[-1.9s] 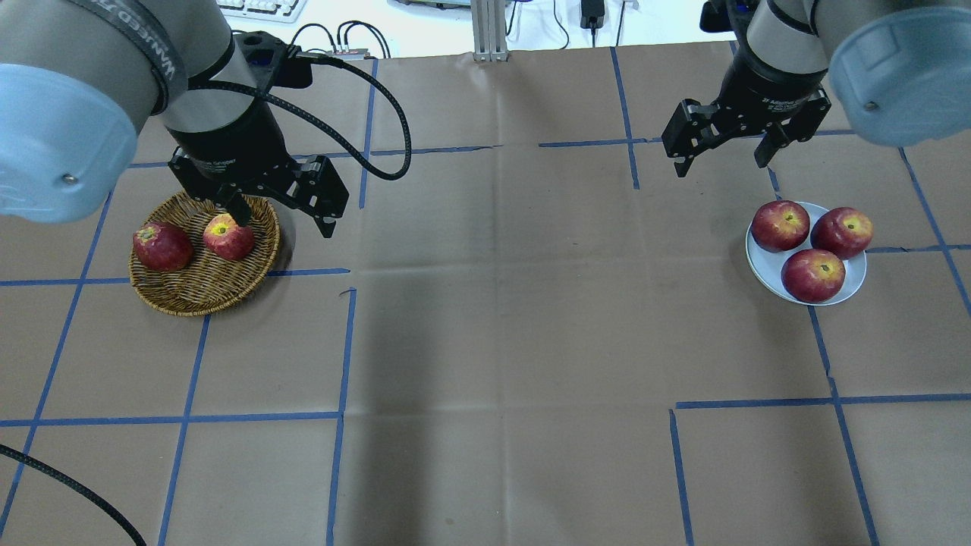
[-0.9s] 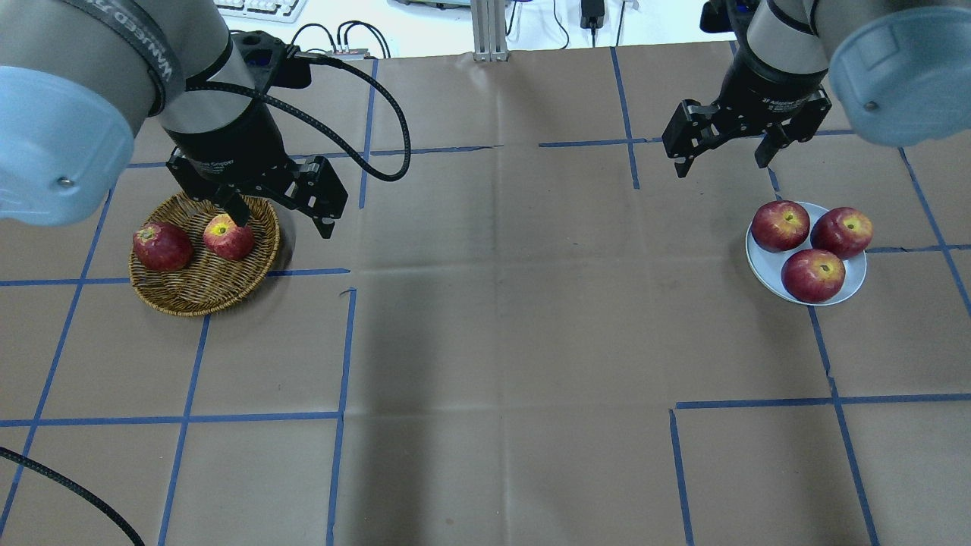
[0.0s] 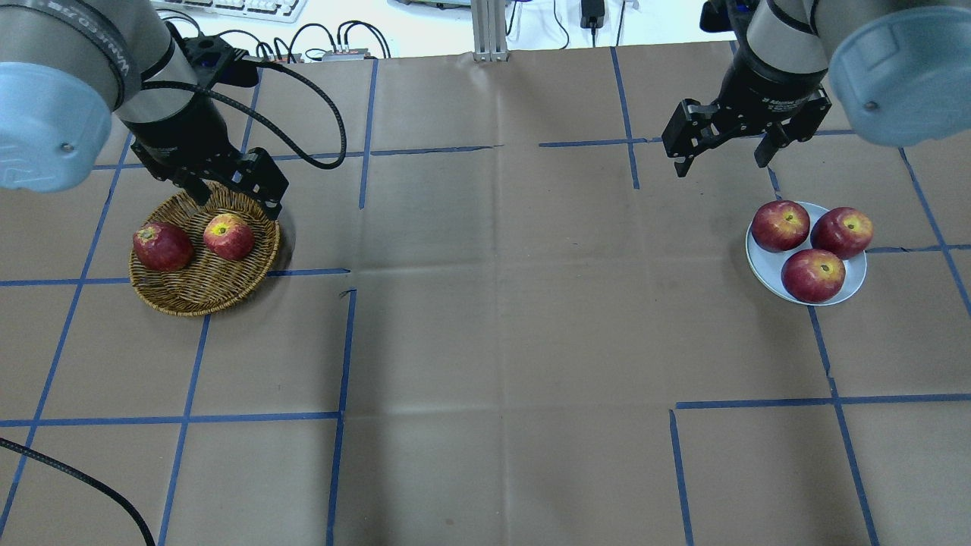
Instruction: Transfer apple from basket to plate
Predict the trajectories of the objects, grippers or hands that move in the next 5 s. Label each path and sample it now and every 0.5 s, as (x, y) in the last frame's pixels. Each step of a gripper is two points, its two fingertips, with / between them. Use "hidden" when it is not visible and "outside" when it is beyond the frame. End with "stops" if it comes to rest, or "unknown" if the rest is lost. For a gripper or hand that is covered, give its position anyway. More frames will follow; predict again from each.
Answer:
red-yellow apple: (229, 237) (229, 237) (229, 237) (228, 235) (221, 226) (289, 208) (426, 236) (487, 249) (495, 252) stops
robot's left gripper: (208, 201)/(273, 214) (192, 201)/(242, 217) (207, 219)/(252, 234) (217, 230)/(259, 244) (219, 224)/(244, 232) (284, 204)/(314, 208) (416, 232)/(446, 234) (480, 245)/(509, 248) (482, 245)/(517, 248) (454, 209)/(511, 215) (335, 176)/(405, 186)

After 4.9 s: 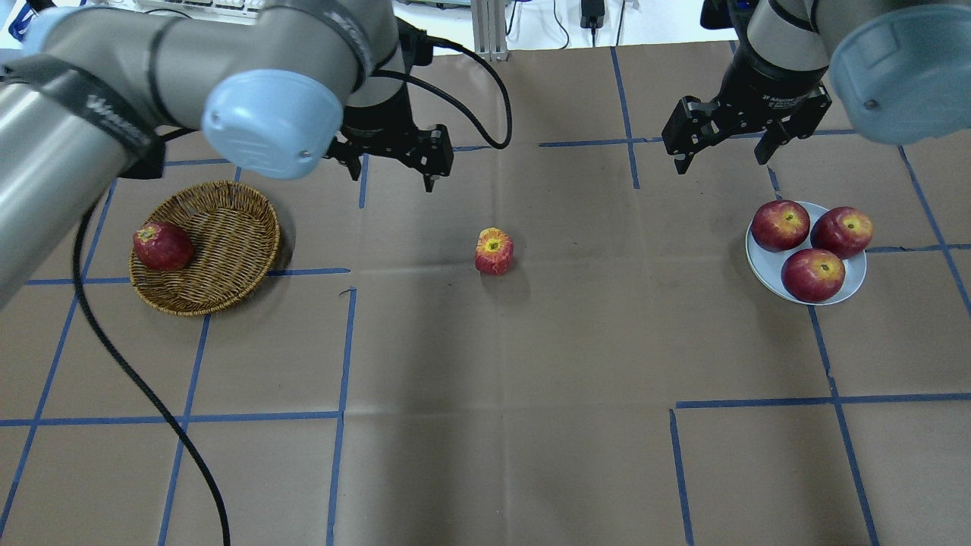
red-yellow apple: (495, 252) (495, 252) (495, 252) (495, 252) (495, 252) (496, 252) (500, 248) (551, 223) (678, 192) (800, 166) (831, 199)
robot's left gripper: (362, 177)/(429, 187) (245, 188)/(325, 202) (220, 220)/(303, 234) (213, 225)/(295, 236) (212, 220)/(294, 232) (210, 216)/(293, 228) (210, 214)/(293, 226) (211, 214)/(293, 226) (211, 215)/(293, 227) stops
robot's right gripper: (681, 167)/(755, 159) (637, 149)/(710, 143) (522, 161)/(587, 158) (474, 197)/(531, 194) (473, 229)/(527, 226) (478, 246)/(527, 244) (488, 246)/(519, 245) (511, 212)/(543, 213) (649, 163)/(684, 161) (780, 165)/(815, 160) (814, 200)/(847, 193)

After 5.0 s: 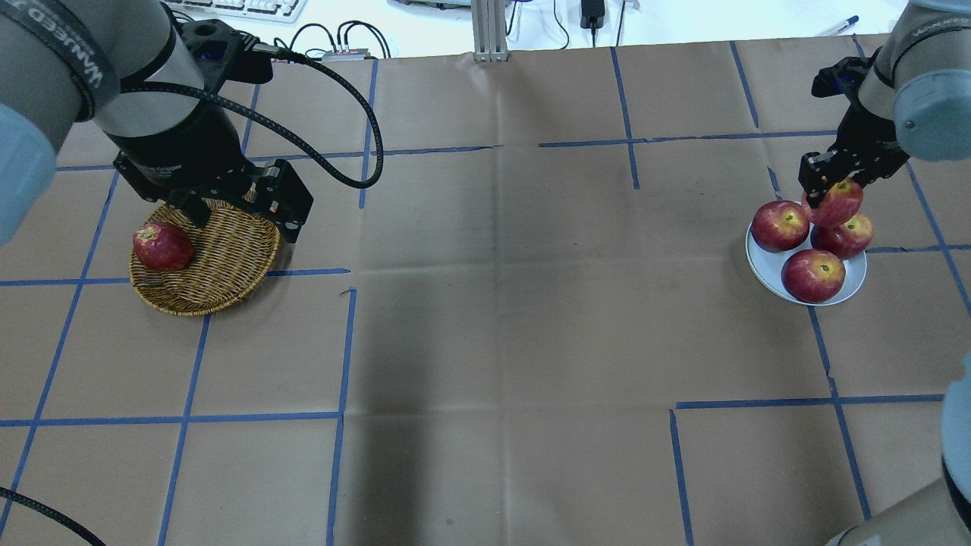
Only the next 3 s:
red-yellow apple: (833, 202) (833, 216) (832, 223) stops
robot's right gripper: (813, 201)/(847, 195) (812, 217)/(846, 210) (820, 218)/(861, 210) (817, 191)/(879, 180) (793, 149)/(861, 139) (700, 142)/(775, 133) (674, 158)/(751, 149)

